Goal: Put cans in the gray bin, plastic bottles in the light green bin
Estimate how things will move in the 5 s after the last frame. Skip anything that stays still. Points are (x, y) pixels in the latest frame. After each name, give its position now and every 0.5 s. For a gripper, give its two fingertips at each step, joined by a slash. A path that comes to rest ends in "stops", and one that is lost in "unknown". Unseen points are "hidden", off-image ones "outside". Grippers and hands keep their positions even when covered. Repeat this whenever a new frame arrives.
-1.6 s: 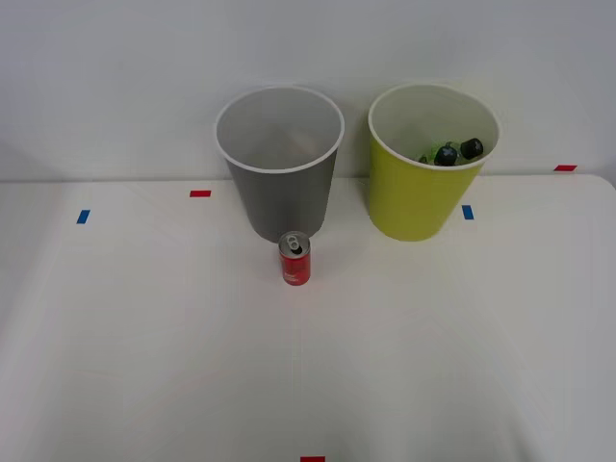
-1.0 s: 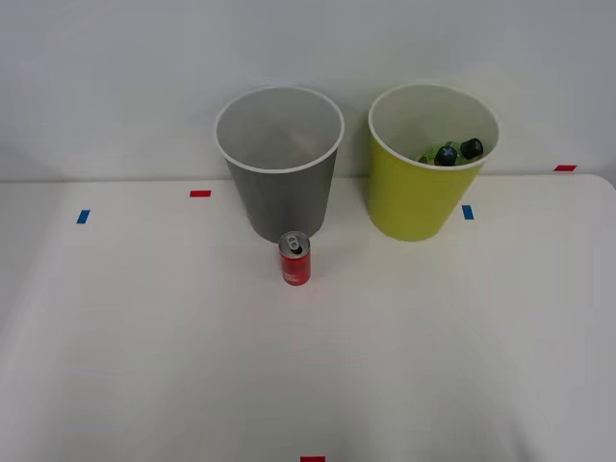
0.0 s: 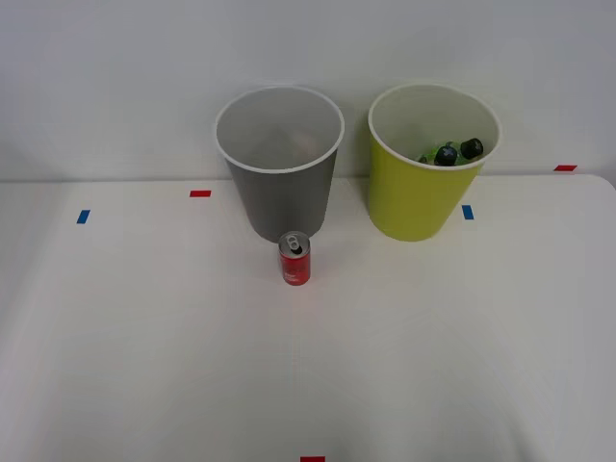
robot's right gripper: outside outside outside outside outside/(489, 444) (364, 410)/(430, 377) (331, 367)/(391, 333) (323, 348)/(379, 318) (294, 316)/(348, 286) (278, 293)/(330, 266) (270, 275)/(320, 249)

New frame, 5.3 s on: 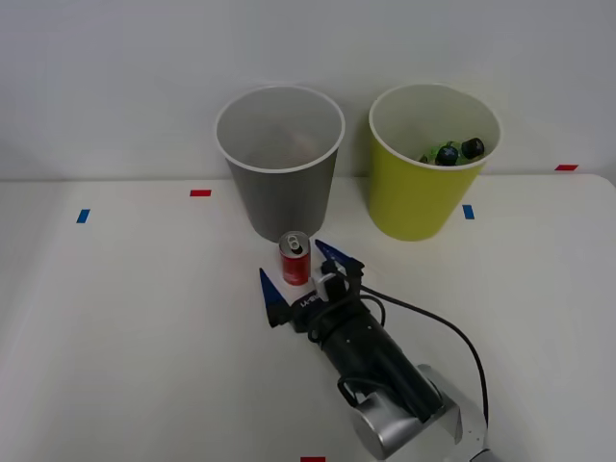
red soda can: (295, 258) (295, 258) (294, 259) (292, 264) (306, 274) (318, 278) (334, 275) (346, 272) (346, 237) (332, 165) (316, 108)
robot's right gripper: (266, 272)/(316, 246) (265, 266)/(314, 240) (266, 262)/(306, 241) (283, 253)/(287, 251) (299, 261)/(300, 261) (308, 269)/(309, 268) (325, 260)/(326, 259) (337, 257)/(339, 257) (338, 225)/(340, 224) (328, 150)/(330, 149) (301, 78)/(303, 78)

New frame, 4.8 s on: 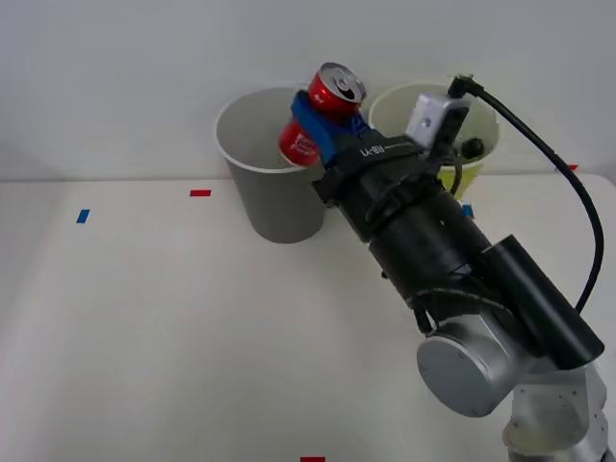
red soda can: (321, 115) (308, 97) (295, 78) (285, 64) (284, 64) (283, 83) (282, 117) hidden hidden hidden hidden
robot's right gripper: (312, 96)/(314, 96) (283, 46)/(285, 46) (277, 45)/(279, 45) (277, 44)/(279, 44) (275, 43)/(277, 43) (265, 51)/(285, 49) (240, 52)/(308, 48) (238, 46)/(307, 44) (258, 38)/(330, 34) (313, 115)/(388, 106) (394, 250)/(465, 240)

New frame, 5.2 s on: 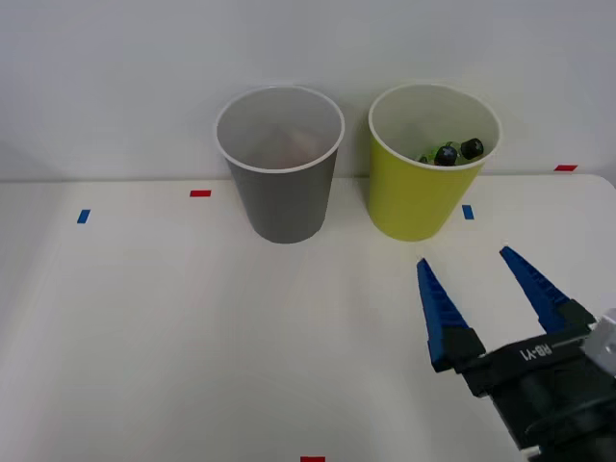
robot's right gripper: (419, 261)/(494, 251) (463, 394)/(541, 384) (468, 431)/(545, 430) outside outside outside stops

